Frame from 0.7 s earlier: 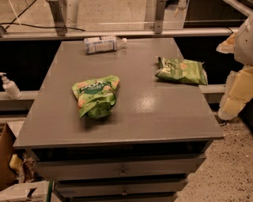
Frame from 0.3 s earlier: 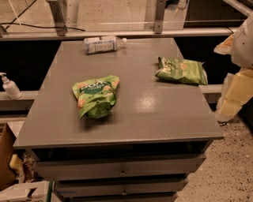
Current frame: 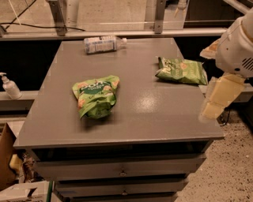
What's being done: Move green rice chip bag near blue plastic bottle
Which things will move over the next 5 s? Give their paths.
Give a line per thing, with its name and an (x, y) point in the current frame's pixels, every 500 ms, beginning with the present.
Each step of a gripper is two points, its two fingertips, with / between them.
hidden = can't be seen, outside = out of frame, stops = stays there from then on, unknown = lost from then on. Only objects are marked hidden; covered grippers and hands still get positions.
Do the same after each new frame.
green rice chip bag: (96, 96) (96, 96) (96, 96) (96, 96) (96, 96) (96, 96) (96, 96) (97, 94) (99, 92) (102, 86) (107, 69)
robot gripper: (203, 120)/(200, 55) (170, 119)/(170, 58) (152, 120)/(152, 62) (141, 122)/(141, 66) (130, 125)/(131, 71) (119, 123)/(121, 70) (109, 121)/(110, 70) (108, 113)/(110, 74) (108, 104)/(110, 78) (109, 94)/(112, 75) (113, 73)/(117, 54)

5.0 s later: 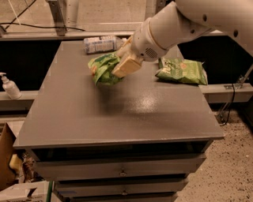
green rice chip bag: (107, 69) (110, 58) (115, 58) (118, 57) (120, 55) (124, 54) (128, 55) (128, 55) (128, 54) stops
robot gripper: (113, 73)/(117, 54) (115, 62)/(118, 44) (119, 62)/(123, 44) (121, 60)/(124, 43) (123, 57)/(125, 42) (125, 56)/(127, 43) (128, 58)/(131, 45) (129, 61)/(131, 48) (129, 61)/(131, 48) (128, 69)/(132, 43) (129, 77)/(136, 38)

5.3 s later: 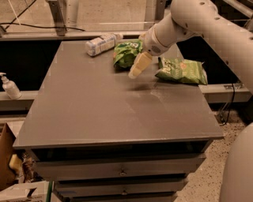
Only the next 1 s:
robot gripper: (132, 77)/(140, 37) (142, 75)/(152, 33) (168, 78)/(183, 29)

